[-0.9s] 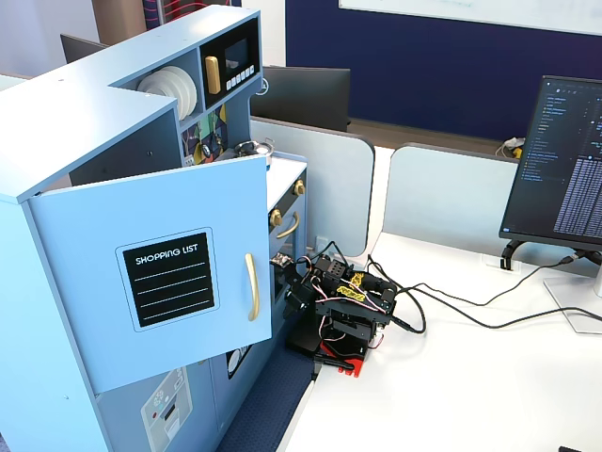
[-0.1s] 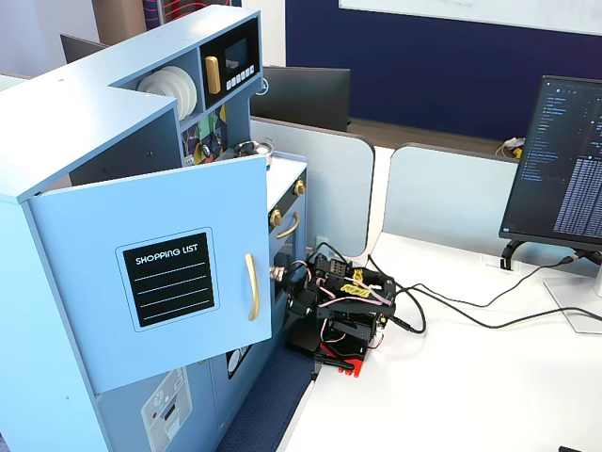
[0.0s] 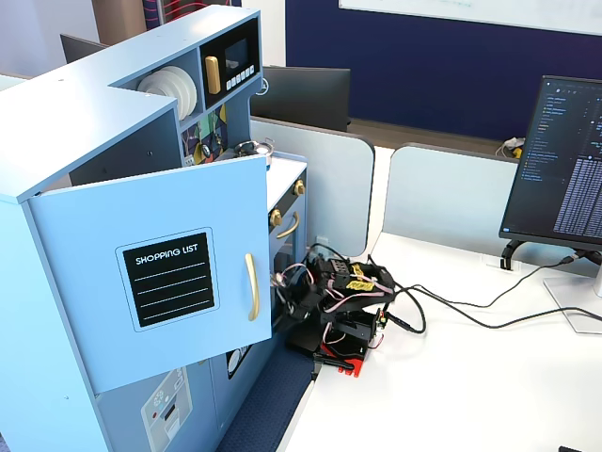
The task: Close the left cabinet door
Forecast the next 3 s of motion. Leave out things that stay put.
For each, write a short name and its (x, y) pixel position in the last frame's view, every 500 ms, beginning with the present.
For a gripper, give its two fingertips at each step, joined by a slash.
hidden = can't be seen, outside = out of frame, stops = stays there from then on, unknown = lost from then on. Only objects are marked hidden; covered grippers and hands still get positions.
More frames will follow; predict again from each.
light blue cabinet door with shopping list: (164, 267) (164, 267) (163, 266) (159, 260) (140, 248) (123, 243) (123, 243)
black robot gripper: (272, 328)/(277, 332) (298, 374)/(312, 381) (277, 385)/(291, 393) (230, 358)/(244, 369) (181, 307)/(186, 319) (177, 288)/(179, 299) (227, 299)/(227, 307)

